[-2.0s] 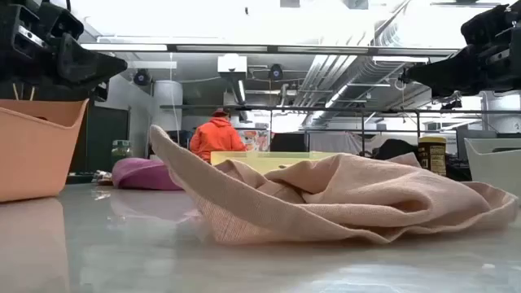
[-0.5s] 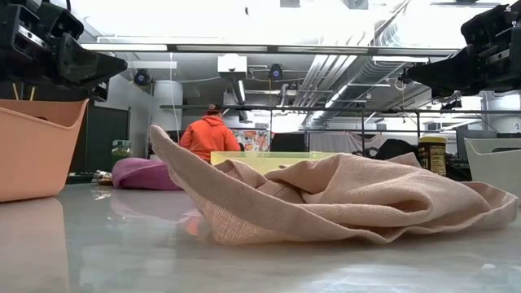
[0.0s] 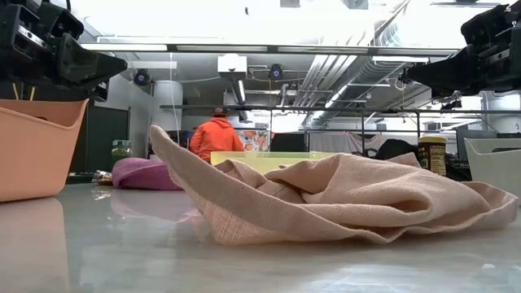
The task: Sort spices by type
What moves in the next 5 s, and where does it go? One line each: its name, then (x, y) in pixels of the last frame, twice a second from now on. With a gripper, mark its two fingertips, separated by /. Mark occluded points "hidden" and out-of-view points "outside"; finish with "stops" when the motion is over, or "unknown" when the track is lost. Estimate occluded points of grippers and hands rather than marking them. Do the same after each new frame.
robot's right gripper: (407, 75)/(407, 75) (407, 75)/(407, 76) (407, 75)/(407, 76) (407, 75)/(407, 76) (407, 75)/(407, 75) (407, 75)/(407, 75) outside (411, 19)/(411, 19) (433, 70)/(435, 70) (418, 117)/(439, 114) (418, 138)/(435, 137)

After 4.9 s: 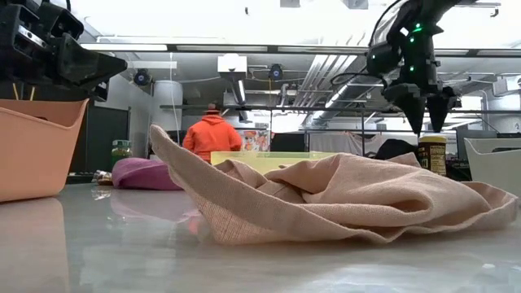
brown spice jar with yellow lid: (432, 160) (433, 160) (436, 160) (425, 153) (389, 136) (354, 119) (331, 119) (325, 143) (322, 156) stops
robot's right gripper: (417, 135)/(436, 134) (422, 143)/(436, 142) (430, 154)/(443, 151) (443, 152)/(452, 148) (450, 136)/(457, 132) (370, 86)/(381, 90) (323, 117)/(328, 117) (323, 145)/(326, 141) (322, 146)/(328, 144) (313, 133)/(320, 132) (286, 84)/(297, 93)

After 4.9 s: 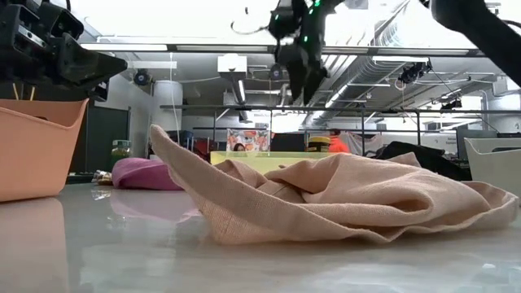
robot's right gripper: (294, 97)/(305, 102) (260, 46)/(270, 63) (332, 37)/(337, 53) outside outside outside outside outside outside outside outside

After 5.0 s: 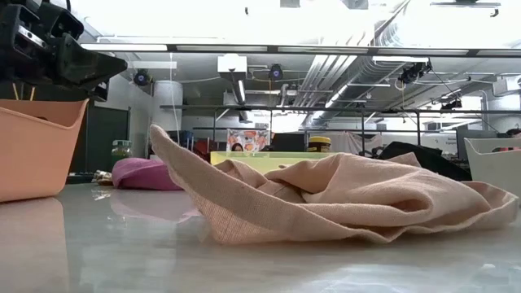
brown spice jar with yellow lid: hidden (328, 99) (333, 130) (334, 151) (328, 156) (322, 158) stops
robot's left gripper: (125, 64)/(125, 64) (126, 64)/(126, 64) (126, 64)/(126, 64) (126, 64)/(126, 64) (126, 64)/(126, 64) (125, 64)/(125, 64) (125, 64)/(125, 64) (117, 9)/(117, 9) outside outside outside
robot's right gripper: outside (324, 72)/(342, 82) (332, 127)/(348, 129) (329, 143)/(346, 146) (323, 148)/(346, 150) (322, 113)/(337, 117) (379, 77)/(392, 90) (484, 20)/(511, 58) (454, 37)/(471, 67) (457, 36)/(467, 65) (459, 36)/(465, 64)

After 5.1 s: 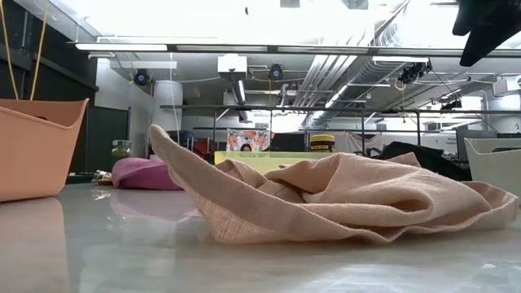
brown spice jar with yellow lid: hidden hidden hidden hidden hidden hidden hidden hidden (233, 58) (264, 114) (282, 152)
robot's left gripper: outside outside outside outside outside outside outside outside (234, 65)/(241, 57) (273, 123)/(278, 122) (282, 143)/(286, 144)
robot's right gripper: (460, 36)/(466, 64) (455, 39)/(463, 67) (455, 46)/(462, 70) (457, 47)/(462, 70) (457, 48)/(462, 71) (457, 48)/(462, 71) (457, 48)/(462, 71) (456, 53)/(460, 72) (429, 45)/(441, 66) (350, 39)/(377, 62) (343, 45)/(370, 68)

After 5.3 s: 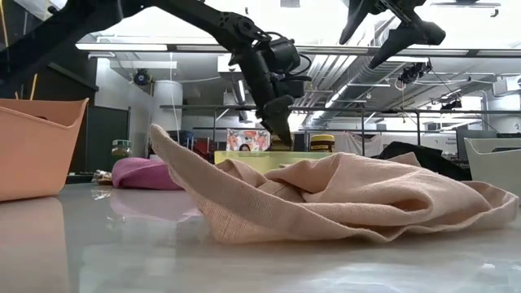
brown spice jar with yellow lid: (281, 157) (280, 158) (279, 158) (282, 157) (286, 156) (282, 158) (287, 158) (292, 158) (300, 158) stops
robot's left gripper: (284, 143)/(289, 144) (284, 112)/(290, 111) (247, 142)/(247, 142) (262, 149)/(262, 149) (277, 146)/(277, 146) (265, 152)/(265, 152) (268, 166)/(268, 166) (280, 165)/(280, 165) (288, 158)/(288, 158) (267, 102)/(267, 102) outside
robot's right gripper: (343, 46)/(370, 68) (344, 46)/(370, 68) (345, 46)/(370, 68) (345, 47)/(371, 68) (344, 46)/(369, 68) (343, 46)/(369, 68) (343, 46)/(369, 68) (342, 46)/(368, 67) (342, 46)/(367, 67) (341, 52)/(366, 72) (370, 51)/(380, 70)

